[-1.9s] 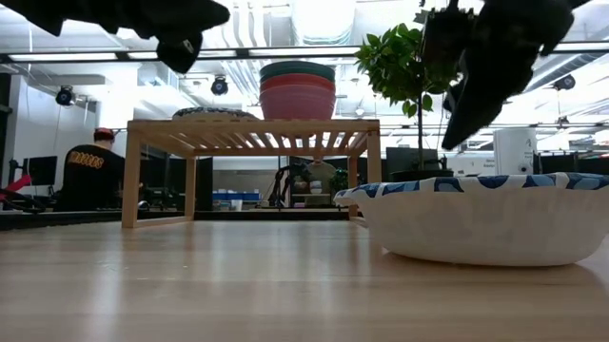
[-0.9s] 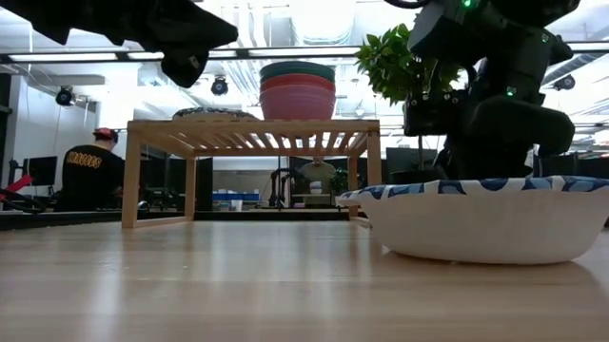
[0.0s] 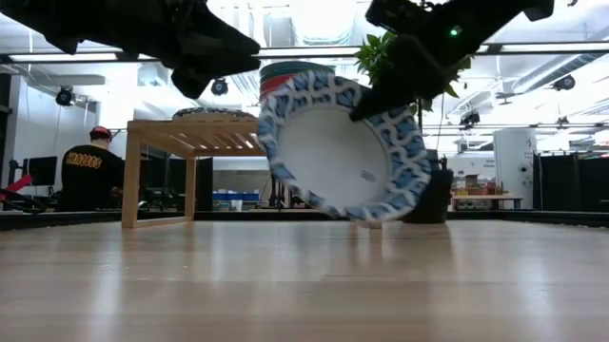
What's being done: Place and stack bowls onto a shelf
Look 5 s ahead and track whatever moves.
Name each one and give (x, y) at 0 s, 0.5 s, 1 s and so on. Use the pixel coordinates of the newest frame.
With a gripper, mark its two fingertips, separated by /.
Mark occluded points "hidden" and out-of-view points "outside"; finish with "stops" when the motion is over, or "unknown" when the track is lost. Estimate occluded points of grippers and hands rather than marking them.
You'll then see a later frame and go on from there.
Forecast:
blue patterned paper bowl: (344, 146) (339, 140) (336, 131) (337, 106) (309, 76) (239, 43) (201, 47) (208, 80) (208, 97) (209, 103) (212, 107)
robot's left gripper: (256, 60)/(255, 48) (279, 80)/(284, 62) (293, 97)/(302, 89) (296, 87)/(296, 87) (268, 48)/(268, 48) outside (171, 25)/(171, 25) (180, 65)/(180, 65) (183, 72)/(187, 71) (177, 70)/(187, 67) (175, 76)/(178, 76)
robot's right gripper: (358, 117)/(358, 117) (354, 105)/(355, 105) (354, 104)/(354, 104) (350, 97)/(352, 96) (356, 30)/(359, 33) (386, 17)/(388, 22) stops

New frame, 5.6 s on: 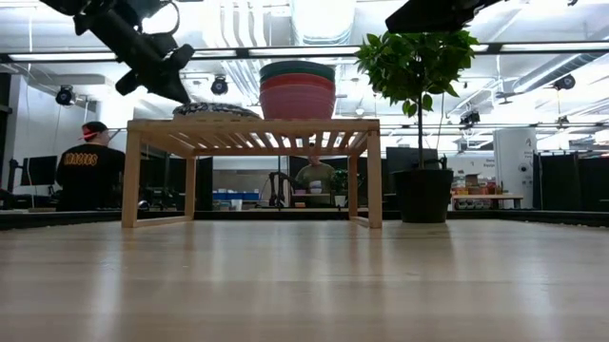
blue patterned paper bowl: hidden hidden hidden hidden hidden hidden hidden hidden (8, 171) (67, 86) (160, 26)
robot's left gripper: (186, 101)/(186, 101) (203, 76)/(203, 76) (171, 44)/(171, 44) (109, 83)/(109, 83) (3, 118)/(3, 118) outside outside outside outside outside outside
robot's right gripper: (389, 22)/(390, 26) (391, 28)/(390, 31) (391, 27)/(390, 30) (391, 29)/(391, 32) (393, 33)/(392, 35) (393, 34)/(392, 36) (393, 35)/(393, 37) (394, 36)/(393, 38) stops

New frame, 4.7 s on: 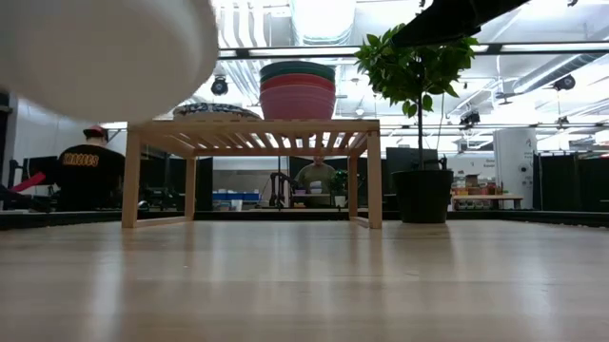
blue patterned paper bowl: (100, 40) (201, 16) (206, 30) (205, 64) (214, 93) (216, 99) (216, 103) (217, 106) stops
robot's left gripper: outside outside (187, 10)/(187, 10) (195, 57)/(195, 57) (205, 86)/(205, 86) (208, 85)/(206, 86) (208, 56)/(206, 52) (201, 48)/(199, 43) (182, 75)/(178, 71) (171, 63)/(168, 59) (165, 62)/(161, 56)
robot's right gripper: (395, 38)/(394, 41) (396, 41)/(395, 43) (396, 42)/(395, 44) (397, 42)/(395, 44) (397, 42)/(395, 44) (397, 42)/(395, 44) (397, 40)/(394, 42) (376, 48)/(374, 52) (375, 70)/(375, 73) (381, 58)/(381, 62) (405, 43)/(404, 46)

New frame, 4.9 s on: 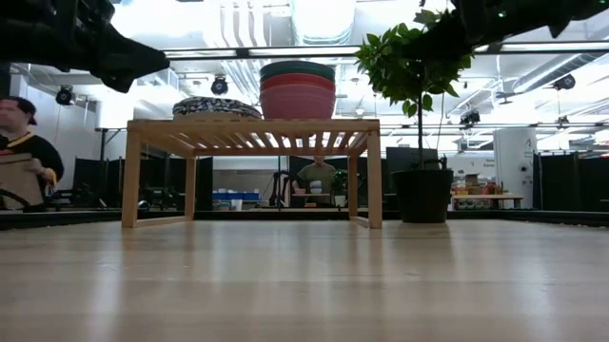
robot's left gripper: (167, 63)/(164, 58) (160, 70)/(156, 65) (158, 81)/(155, 77) (156, 87)/(153, 84) (158, 104)/(156, 102) (160, 99)/(157, 96) stops
robot's right gripper: (398, 45)/(398, 48) (436, 32)/(434, 35) (472, 28)/(470, 31) (472, 66)/(468, 69) (465, 102)/(463, 103) (461, 113)/(461, 114) stops

